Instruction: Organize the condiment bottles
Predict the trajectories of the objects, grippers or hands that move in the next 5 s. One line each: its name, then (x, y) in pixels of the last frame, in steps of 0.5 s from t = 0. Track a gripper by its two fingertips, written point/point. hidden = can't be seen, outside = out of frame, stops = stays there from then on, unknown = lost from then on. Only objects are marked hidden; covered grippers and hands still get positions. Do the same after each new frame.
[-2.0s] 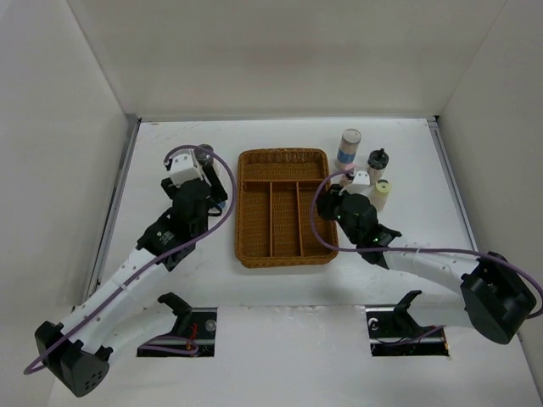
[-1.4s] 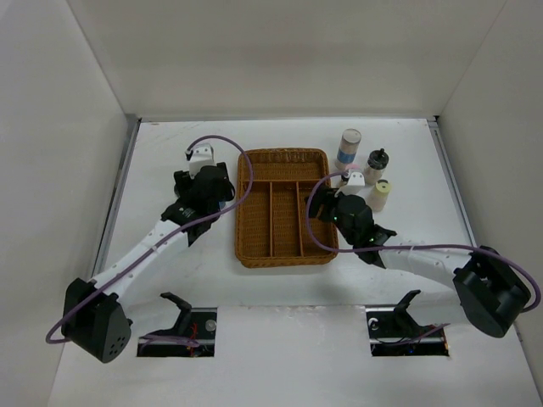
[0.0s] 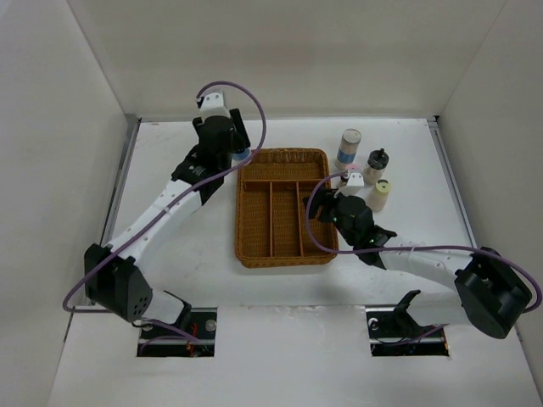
blue-label jar with silver lid: (238, 145) (258, 158) stops
blue-label jar with silver lid: (348, 149) (348, 149) (348, 149) (348, 149) (348, 149) (348, 149) (348, 149) (348, 148) (337, 142) (301, 141) (288, 156)
robot's left gripper: (223, 133)/(240, 129) (247, 143)/(263, 142) (251, 148)/(266, 147) (246, 146)/(269, 144) (232, 142)/(243, 140) (237, 204)/(239, 204) (238, 208)/(241, 208) (235, 209)/(241, 208) (233, 208)/(239, 207) stops
robot's right gripper: (304, 198)/(324, 197) (304, 198)/(324, 198) (304, 197)/(325, 197) (304, 197)/(326, 197) (317, 190)/(322, 190) (346, 131)/(357, 134) (343, 131)/(369, 135) (341, 133)/(359, 136) (342, 115)/(361, 119) (293, 127)/(313, 127) (282, 140)/(301, 139)

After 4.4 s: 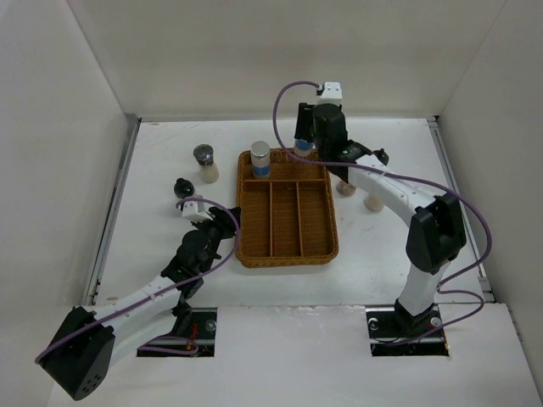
blue-label jar with silver lid: (305, 137) (291, 153) (285, 159) stops
pink-capped bottle: (349, 180) (349, 180) (349, 180) (349, 180) (349, 180) (349, 180) (348, 176) (329, 154) (307, 165) stops
robot's left gripper: (231, 209)/(237, 207) (230, 208)/(236, 207) (230, 208)/(237, 207) (230, 208)/(237, 207) (229, 208)/(237, 206) (229, 208)/(237, 206) (229, 208)/(238, 206) (229, 209)/(237, 206) (229, 209)/(238, 207) (224, 208)/(233, 205) (208, 199)/(220, 193)
robot's right gripper: (301, 120)/(322, 120) (285, 138)/(304, 137) (276, 148)/(295, 147) (279, 149)/(303, 148) (327, 151)/(346, 154) (344, 167)/(366, 172) (346, 166)/(360, 169) (331, 138)/(348, 141) (305, 151)/(320, 152) (301, 155)/(322, 156) (332, 164)/(336, 165)

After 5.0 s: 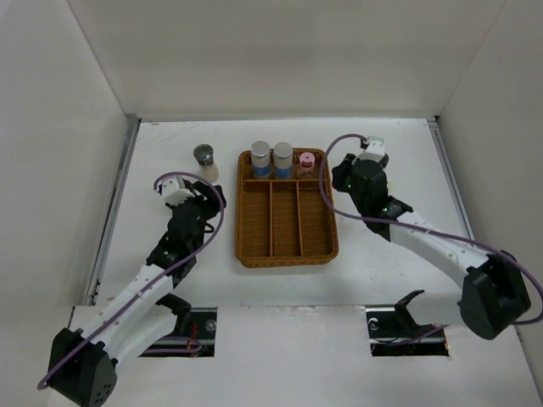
black-capped bottle of tan spice: hidden hidden (189, 195) (189, 195) (190, 193) hidden (250, 187) (259, 194) stops
robot's left gripper: (203, 195)/(217, 187) (180, 194)/(197, 181) (174, 192)/(193, 181) (176, 191)/(196, 181) (177, 190)/(192, 182) (183, 173)/(199, 165) (238, 180)/(254, 177) (248, 188)/(264, 185) (238, 173)/(260, 168) (190, 161)/(210, 150) (196, 150)/(215, 142)
robot's right gripper: (333, 168)/(337, 169) (316, 193)/(333, 195) (310, 194)/(327, 195) stops

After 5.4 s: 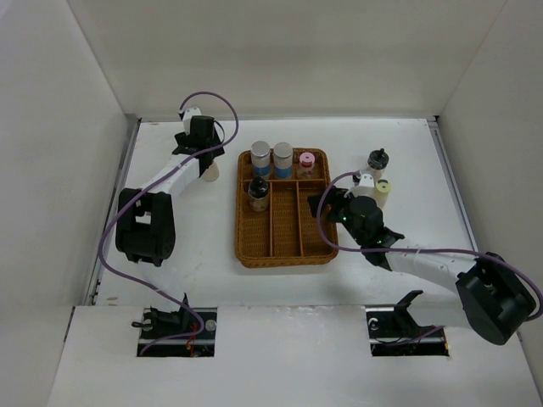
grinder bottle with clear gray top: (205, 164) (207, 174) (240, 207) (250, 220) (254, 225) stops
black-capped bottle of white spice: (375, 166) (375, 166) (375, 166) (375, 166) (375, 166) (375, 166) (375, 166) (375, 166) (373, 167) (331, 179) (290, 192)
robot's left gripper: (197, 155)/(212, 149) (196, 167)/(213, 161) (230, 195)/(249, 193) (244, 215)/(262, 216) (243, 215)/(267, 216) (211, 194)/(231, 189) (206, 207)/(210, 204) (217, 209)/(223, 206) stops
robot's right gripper: (309, 197)/(329, 199) (309, 197)/(329, 199) (309, 197)/(329, 199) (309, 197)/(329, 199) (308, 198)/(329, 200) (315, 182)/(319, 182) (373, 148)/(396, 158) (368, 152)/(394, 159) (370, 158)/(389, 163) (355, 140)/(376, 144) (288, 190)/(309, 186)

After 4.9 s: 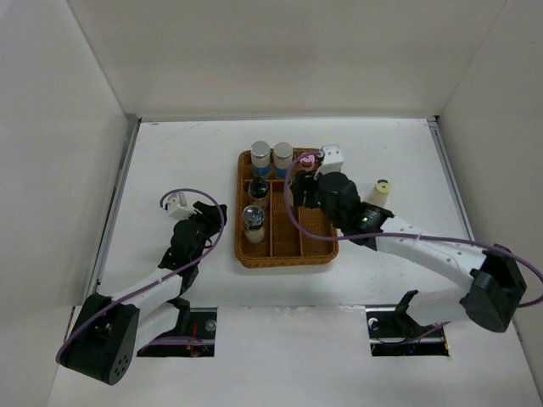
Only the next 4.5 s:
black-capped bottle of white spice: (296, 189) (288, 193) stops
yellow-capped bottle: (378, 195) (378, 195) (378, 195) (378, 195) (378, 195) (345, 184) (319, 184) (311, 190) stops
robot's left gripper: (216, 210)/(222, 206) (215, 210)/(222, 206) (215, 210)/(222, 206) (216, 211)/(223, 207) (217, 211)/(223, 207) (217, 212)/(223, 207) (215, 212)/(223, 207) (211, 212)/(221, 205) (209, 211)/(222, 202) (206, 215)/(225, 202)
robot's right gripper: (294, 184)/(315, 180) (281, 185)/(301, 181) (276, 185)/(300, 181) (347, 165)/(359, 168) (375, 181)/(395, 189) (357, 173)/(373, 177) (315, 178)/(331, 178) (306, 180)/(322, 179) (300, 180)/(325, 179) (330, 166)/(360, 173)

